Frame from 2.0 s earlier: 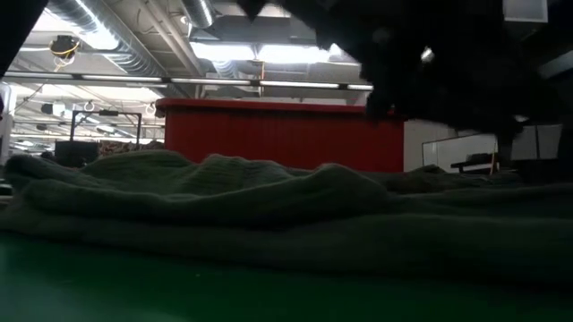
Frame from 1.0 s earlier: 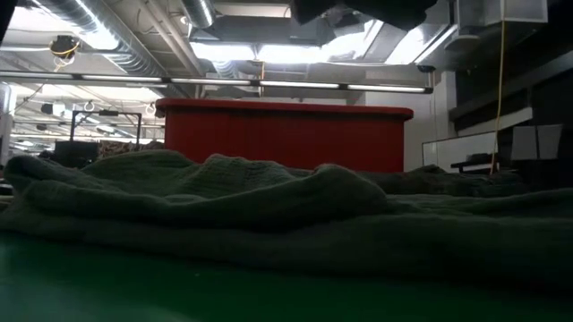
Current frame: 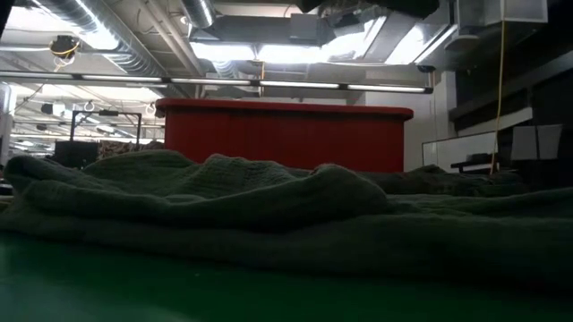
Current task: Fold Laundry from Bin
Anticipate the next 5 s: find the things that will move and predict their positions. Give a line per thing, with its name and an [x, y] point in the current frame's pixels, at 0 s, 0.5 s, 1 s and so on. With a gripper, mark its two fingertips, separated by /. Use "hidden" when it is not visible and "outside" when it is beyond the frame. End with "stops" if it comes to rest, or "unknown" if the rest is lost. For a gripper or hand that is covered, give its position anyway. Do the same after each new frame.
left gripper: [424, 17]/[435, 11] outside outside outside outside outside [223, 113]/[232, 113] [167, 176]/[174, 176] [126, 198]/[136, 198] [173, 164]/[180, 163] [199, 153]/[206, 152]

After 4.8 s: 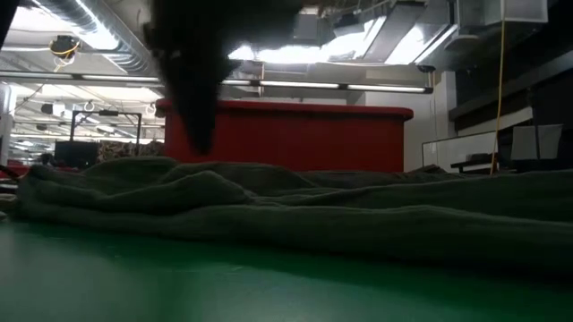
green cloth garment: [295, 211] [295, 211] [295, 211] [295, 211] [295, 211] [295, 211] [295, 211] [327, 204] [342, 198] [345, 197] [349, 198]

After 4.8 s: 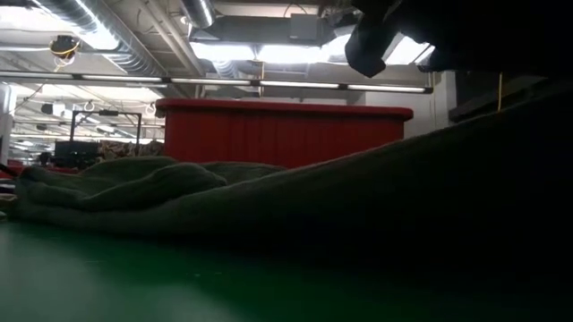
green cloth garment: [345, 199] [355, 197] [342, 191] [242, 168] [188, 166] [181, 171] [171, 183] [165, 186] stops
left gripper: outside outside outside outside outside outside outside outside outside [259, 111]/[267, 111] [167, 125]/[175, 125]
right gripper: outside outside outside [210, 36]/[219, 43] [210, 71]/[218, 78] [194, 99]/[201, 105] [191, 99]/[191, 111] outside outside outside outside

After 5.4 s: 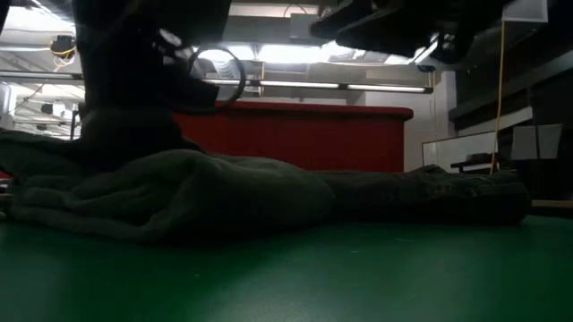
green cloth garment: [161, 190] [177, 194] [193, 199] [231, 205] [293, 209] [297, 207] [295, 207] [295, 210] [295, 210] [299, 210] [303, 210]
left gripper: [118, 186]/[129, 186] [127, 183]/[138, 183] [136, 180]/[147, 180] [145, 178]/[155, 178] [118, 161]/[129, 161] [129, 102]/[138, 101] [199, 76]/[207, 74] [158, 164]/[169, 164] [142, 187]/[154, 187] [137, 185]/[149, 184] [132, 181]/[144, 179]
right gripper: [311, 30]/[338, 41] [316, 91]/[361, 105] [322, 152]/[384, 168] [349, 203]/[434, 221] [405, 203]/[505, 218] [385, 149]/[452, 152] [368, 127]/[416, 126] [393, 180]/[488, 184] [395, 196]/[509, 200] [397, 197]/[515, 201] [401, 197]/[521, 201]

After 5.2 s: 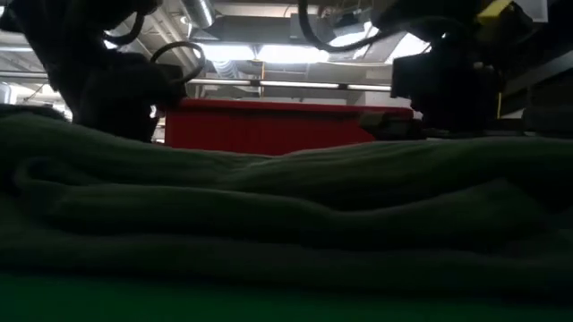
green cloth garment: [304, 210] [313, 207] [313, 207] [313, 207] [313, 207] [313, 207] [313, 207] [304, 218] [304, 223] [301, 222] [297, 221]
left gripper: [130, 179]/[141, 177] [166, 148]/[177, 143] [197, 115]/[209, 109] [138, 161]/[151, 157] [136, 164]/[149, 160] [172, 93]/[166, 115] [116, 72]/[94, 116] [76, 203]/[124, 171] [63, 218]/[121, 188] [85, 169]/[121, 164] [107, 119]/[121, 140]
right gripper: [403, 197]/[524, 201] [443, 197]/[519, 201] [431, 157]/[473, 159] [441, 182]/[502, 185] [437, 179]/[501, 183] [437, 145]/[501, 149] [463, 131]/[546, 134] [519, 143]/[571, 152] outside outside outside

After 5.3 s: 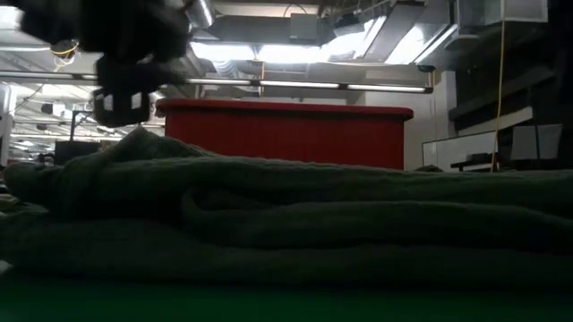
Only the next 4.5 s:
left gripper: [121, 89]/[121, 125] [78, 136]/[122, 130] [35, 183]/[123, 135] [29, 217]/[110, 179] [53, 219]/[104, 198] [66, 219]/[100, 206] [72, 220]/[97, 211] [72, 221]/[94, 214] [72, 222]/[91, 217] [72, 224]/[90, 219]

